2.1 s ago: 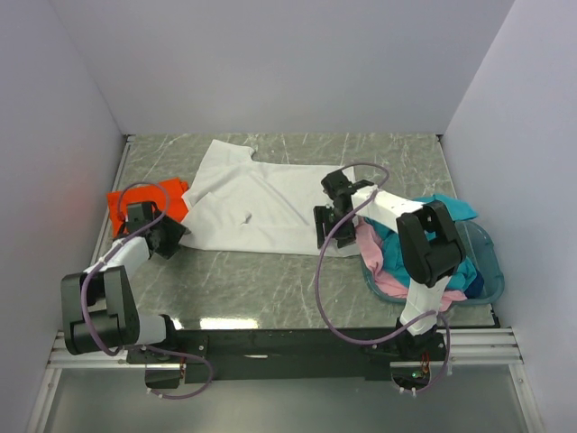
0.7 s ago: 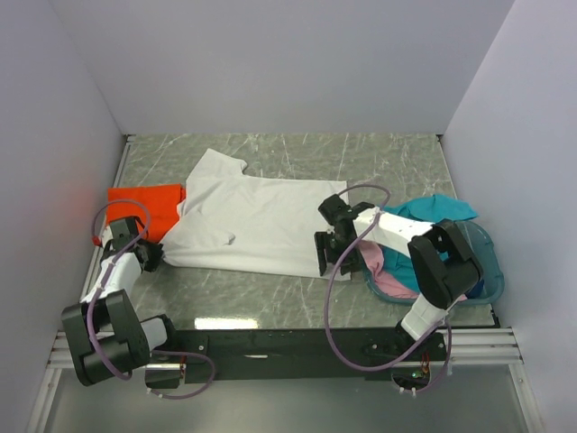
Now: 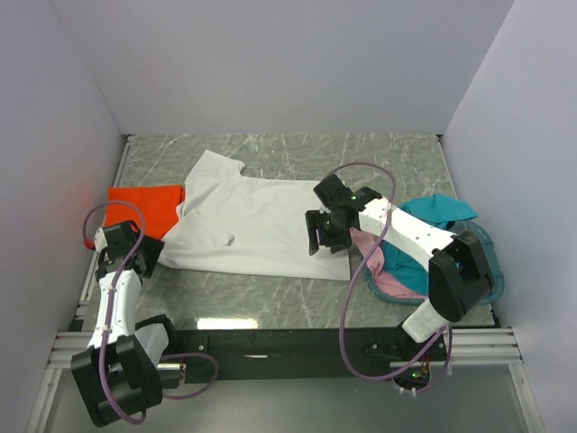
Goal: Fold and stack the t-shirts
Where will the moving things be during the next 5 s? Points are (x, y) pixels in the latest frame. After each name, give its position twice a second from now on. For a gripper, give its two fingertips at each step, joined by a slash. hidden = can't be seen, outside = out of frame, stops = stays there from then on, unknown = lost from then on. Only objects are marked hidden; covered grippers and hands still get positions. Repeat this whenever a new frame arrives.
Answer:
white t-shirt: (254, 223) (253, 223) (255, 225) (265, 234) (265, 234) (266, 234) (266, 242) (262, 247) (261, 248) (261, 250) (260, 261)
robot's left gripper: (154, 263)/(161, 246) (151, 255)/(160, 238) (147, 246)/(158, 230) (146, 243)/(157, 228) (182, 244)/(192, 230) (185, 259)/(193, 245) (177, 273)/(179, 258) (168, 257)/(175, 240) (206, 236)/(215, 224) (205, 248)/(211, 239) (198, 263)/(205, 252)
robot's right gripper: (311, 254)/(330, 252) (304, 267)/(323, 266) (311, 276)/(329, 275) (324, 284)/(344, 282) (301, 268)/(320, 264) (305, 279)/(324, 275) (301, 289)/(319, 284) (297, 282)/(317, 277) (290, 272)/(309, 267) (291, 278)/(309, 273) (291, 290)/(309, 284)

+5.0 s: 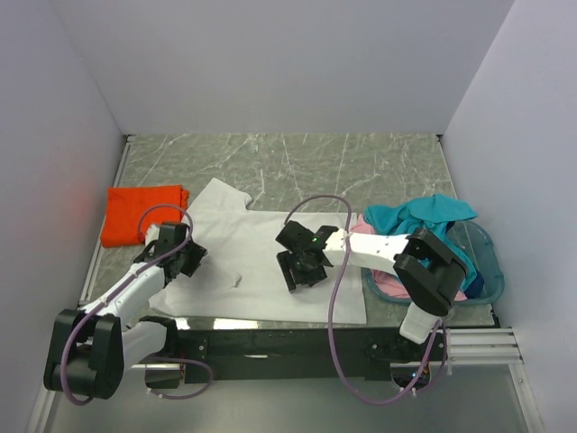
robot's left gripper: (198, 263)/(205, 252) (192, 238)/(201, 224) (200, 205)/(211, 194) (203, 212)/(214, 201) (204, 215)/(215, 205) (204, 218)/(216, 207) (206, 201)/(218, 192) (209, 173)/(218, 169) (208, 177)/(216, 174) (210, 181)/(218, 178) (215, 178)/(215, 178)
robot's right gripper: (291, 290)/(309, 284) (301, 239)/(322, 236) (338, 205)/(355, 206) (347, 211)/(362, 211) (350, 217)/(364, 217) (350, 218)/(359, 218) (351, 217)/(354, 217) (352, 217)/(352, 217) stops

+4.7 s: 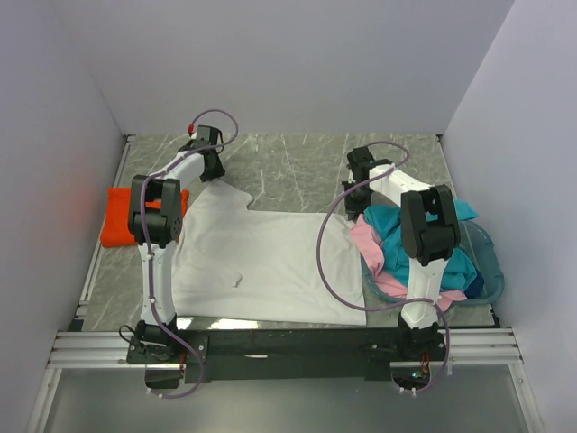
white t-shirt: (260, 261) (262, 256) (264, 250) (267, 240) (266, 242) (266, 250) (266, 257) stops
robot's left gripper: (211, 179)/(218, 177) (216, 178)/(216, 178) (224, 164)/(224, 164) (216, 156)/(216, 156) (207, 175)/(207, 175) (198, 194)/(198, 194) (189, 212)/(189, 212) (185, 226)/(185, 226) (183, 235)/(183, 235) (174, 250)/(177, 247) (172, 242)/(186, 230)
robot's right gripper: (350, 219)/(350, 219) (350, 220)/(350, 220) (351, 195)/(351, 195) (353, 196)/(353, 196) (352, 200)/(352, 200) (353, 220)/(353, 220) (353, 232)/(353, 232) (354, 239)/(354, 239) (353, 249)/(353, 249) (355, 251)/(356, 251) (343, 245)/(358, 244)

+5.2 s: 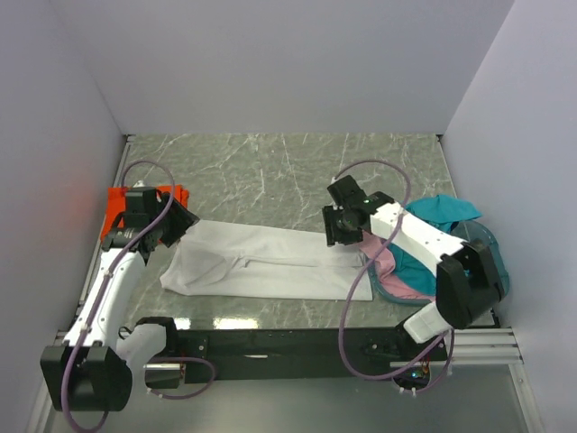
robot's left gripper: (185, 231)/(197, 218) (216, 243)/(228, 232) (225, 252)/(236, 240) (229, 259)/(241, 248) (231, 265)/(242, 253) (231, 256)/(242, 243) (222, 245)/(236, 234) (223, 260)/(237, 249) (227, 263)/(240, 252) (232, 266)/(245, 255) (238, 261)/(250, 249)
robot's right gripper: (329, 244)/(344, 243) (323, 251)/(336, 249) (320, 261)/(333, 259) (320, 268)/(333, 266) (318, 273)/(332, 271) (317, 277)/(331, 275) (319, 272)/(332, 270) (327, 262)/(341, 262) (330, 266)/(344, 265) (332, 271)/(346, 271) (331, 266)/(345, 266)

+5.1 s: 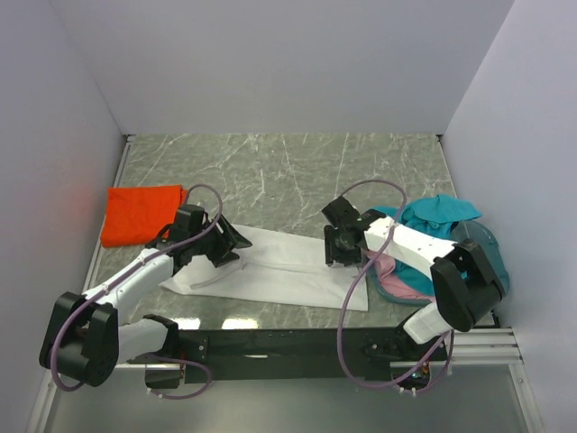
white t-shirt: (265, 266) (265, 266) (264, 267) (264, 267) (264, 267) (265, 265) (266, 255) stops
robot's left gripper: (239, 256)/(250, 244) (237, 254)/(250, 242) (234, 262)/(249, 251) (222, 259)/(240, 249) (217, 250)/(236, 240) (216, 244)/(236, 235) (219, 229)/(237, 220) (220, 227)/(239, 218) stops
robot's right gripper: (330, 264)/(344, 264) (330, 262)/(344, 262) (332, 269)/(346, 269) (331, 269)/(345, 270) (334, 267)/(349, 267) (342, 263)/(356, 263) (345, 269)/(357, 269) (349, 273)/(349, 273) (346, 276)/(346, 276) (344, 280)/(346, 280) (337, 268)/(349, 268)

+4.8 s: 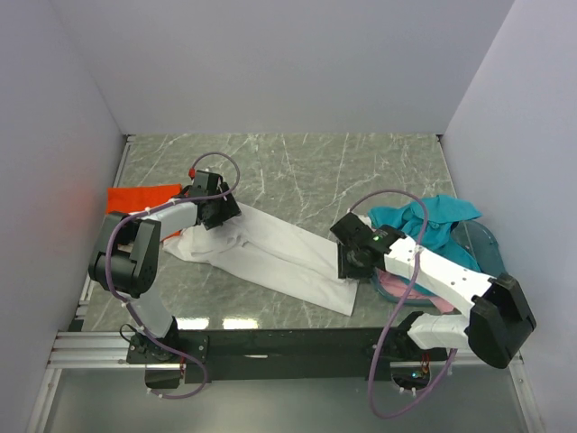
white t-shirt: (268, 253) (268, 253) (268, 253) (268, 253) (268, 253) (268, 253) (268, 253) (273, 249) (283, 237) (283, 235) (279, 231)
robot's left gripper: (221, 223)/(239, 214) (222, 223)/(239, 214) (222, 223)/(240, 214) (222, 222)/(240, 213) (222, 222)/(240, 213) (222, 221)/(240, 213) (217, 226)/(237, 218) (223, 222)/(242, 214) (244, 198)/(263, 195) (237, 193)/(257, 188) (227, 212)/(247, 205)
robot's right gripper: (342, 276)/(355, 276) (322, 261)/(335, 261) (316, 266)/(329, 266) (316, 273)/(328, 273) (318, 285)/(330, 284) (323, 289)/(335, 288) (318, 271)/(330, 269) (324, 283)/(336, 281) (322, 285)/(334, 284) (325, 280)/(337, 278) (325, 288)/(337, 285)

